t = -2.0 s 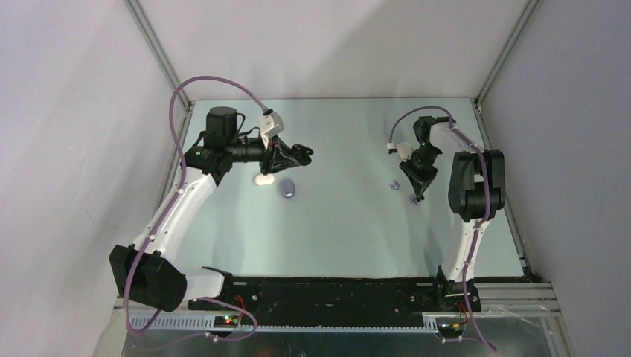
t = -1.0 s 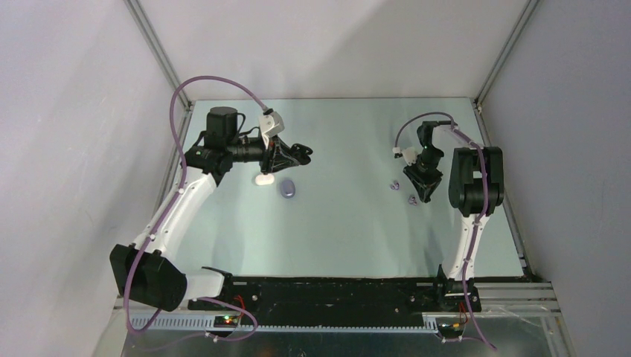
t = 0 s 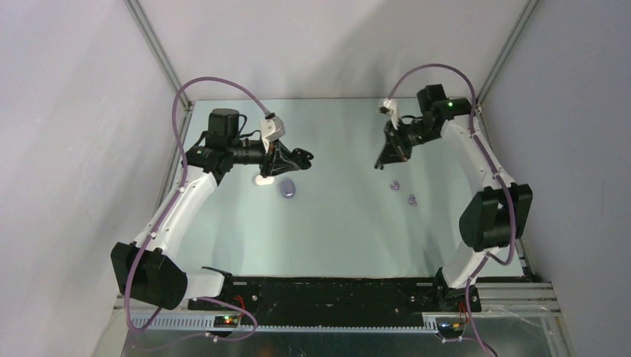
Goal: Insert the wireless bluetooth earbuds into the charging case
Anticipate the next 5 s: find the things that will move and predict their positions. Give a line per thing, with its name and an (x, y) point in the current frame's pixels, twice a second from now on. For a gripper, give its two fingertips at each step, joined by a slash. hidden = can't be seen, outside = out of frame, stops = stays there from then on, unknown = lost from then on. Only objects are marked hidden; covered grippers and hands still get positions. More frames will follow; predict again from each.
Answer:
black charging case: (303, 158) (306, 153) (305, 146) (305, 144) (304, 141) (304, 141) (304, 145) (302, 149) (301, 149) (300, 146) (300, 143)
black earbud: (379, 167) (318, 140) (313, 145) (312, 146) (310, 145) (309, 145) hidden hidden hidden hidden hidden
robot's left gripper: (299, 161)/(300, 166) (301, 156)/(302, 161) (302, 149)/(303, 154) (302, 147)/(302, 152) (302, 143)/(303, 148) (302, 145)/(302, 150) (301, 148)/(302, 153) (299, 153)/(300, 158) (299, 152)/(299, 157) (298, 152)/(299, 158) (297, 147)/(298, 152)
robot's right gripper: (377, 163)/(377, 163) (319, 136)/(319, 136) (311, 142)/(311, 142) (311, 144)/(311, 144) (309, 141)/(309, 141) (314, 147)/(314, 137) (312, 143)/(313, 126) (304, 142)/(305, 127) (300, 147)/(300, 132) (298, 149)/(299, 135) (306, 151)/(304, 135)

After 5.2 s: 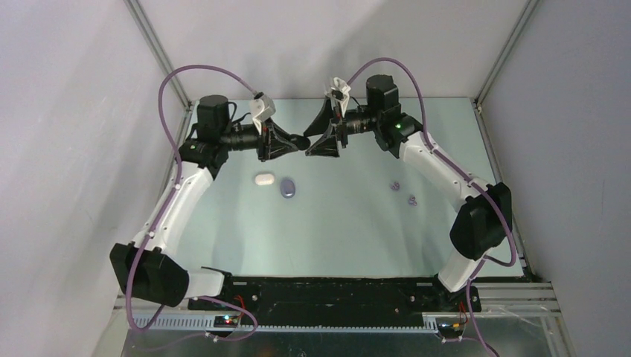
black charging case: (300, 142) (288, 151) (263, 181) (246, 201) stops
purple charging case: (287, 187) (287, 187) (287, 187) (287, 187) (287, 187) (290, 189) (296, 193) (298, 194) (298, 194) (298, 194) hidden
robot's left gripper: (296, 141)/(298, 146) (289, 144)/(292, 147) (253, 193)/(257, 192) (227, 195)/(241, 191) (266, 172)/(282, 170) (280, 181)/(293, 180) (310, 186)/(317, 187) (285, 159)/(296, 161) (243, 156)/(260, 157) (230, 164)/(248, 162) (231, 168)/(248, 166)
robot's right gripper: (305, 153)/(303, 136) (323, 147)/(326, 129) (350, 178)/(355, 163) (350, 177)/(355, 161) (350, 177)/(356, 161) (350, 177)/(356, 161) (353, 175)/(359, 159) (344, 178)/(351, 161) (304, 198)/(315, 183) (290, 194)/(305, 181) (293, 204)/(305, 191)

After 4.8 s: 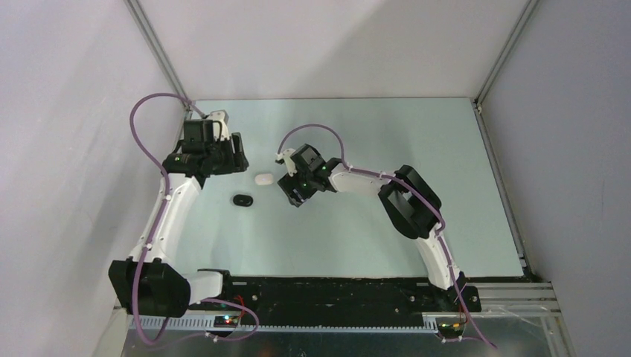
purple charging case: hidden hidden (321, 160) (319, 148) (318, 146) (318, 143) (315, 145) (310, 151) stops
robot's left gripper: (229, 165)/(247, 163) (234, 166)/(251, 163) (274, 145)/(285, 145) (310, 134)/(316, 139) (317, 137)/(321, 140) (318, 141)/(322, 143) (320, 139)/(322, 141) (309, 151)/(310, 156) stops
robot's right gripper: (292, 202)/(305, 189) (297, 202)/(304, 191) (322, 172)/(326, 157) (319, 155)/(322, 138) (317, 151)/(321, 134) (317, 149)/(321, 132) (317, 151)/(323, 128) (326, 161)/(328, 146) (317, 167)/(319, 154) (310, 163)/(312, 147) (310, 159)/(310, 151)

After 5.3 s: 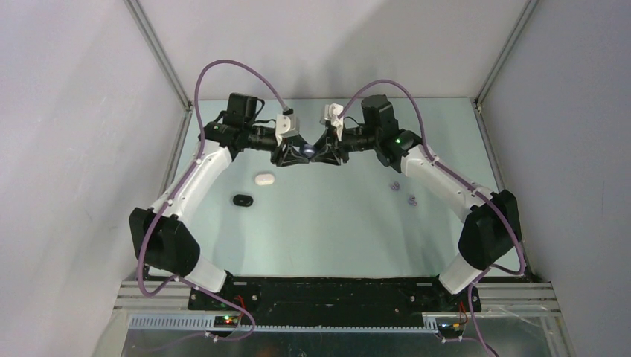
purple charging case: (308, 151) (308, 150) (309, 148) (313, 145) (314, 142) (309, 132) (307, 129) (304, 130) (303, 133) stops
robot's left gripper: (311, 148)/(311, 160) (311, 150)/(311, 157) (311, 150)/(311, 156) (312, 149)/(312, 156) (312, 148)/(313, 153) (309, 140)/(310, 144) (307, 137)/(309, 141) (304, 138)/(306, 142) (302, 142)/(304, 146) stops
robot's right gripper: (311, 158)/(312, 150) (311, 156)/(312, 148) (312, 153)/(314, 143) (319, 141)/(322, 131) (345, 137)/(350, 121) (390, 167)/(393, 165) (399, 186)/(401, 186) (384, 199)/(384, 194) (398, 197)/(395, 191) (397, 193)/(394, 187) (397, 190)/(393, 184)

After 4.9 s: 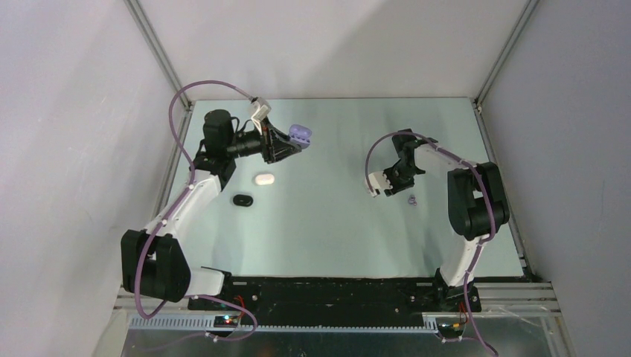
purple charging case: (300, 136) (299, 137) (299, 137) (298, 138) (298, 138) (301, 140) (302, 143) (303, 147) stops
purple earbud: hidden hidden hidden hidden hidden (361, 154) (349, 156) (332, 158) (316, 161) (312, 159) (311, 156)
robot's left gripper: (298, 144)/(301, 147) (298, 144)/(300, 148) (298, 144)/(300, 148) (297, 145)/(299, 148) (297, 145)/(299, 149) (299, 146)/(300, 150) (301, 144)/(302, 149) (300, 161)/(300, 167) (302, 156)/(302, 163) stops
robot's right gripper: (397, 190)/(394, 184) (398, 189)/(396, 186) (397, 188)/(396, 185) (397, 189)/(395, 185) (394, 182)/(393, 181) (375, 154)/(375, 154) (331, 150)/(331, 150) (312, 152)/(311, 152) stops

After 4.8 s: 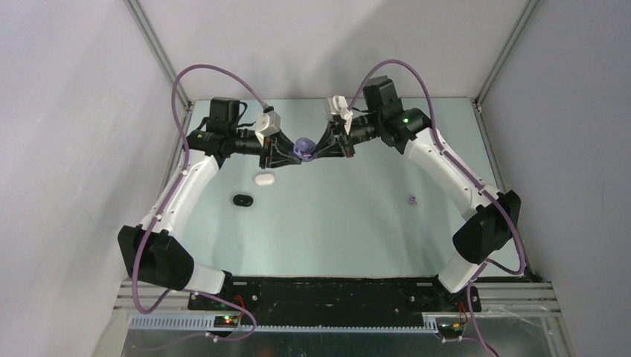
robot's right gripper: (311, 155)/(311, 155) (315, 152)/(315, 152) (311, 153)/(311, 153) (312, 156)/(311, 149) (339, 153)/(339, 141) (397, 198)/(398, 198) (404, 204)/(406, 204) (407, 201)/(410, 201) (408, 200)/(412, 200) (416, 199)/(420, 198) (425, 197)/(428, 197)

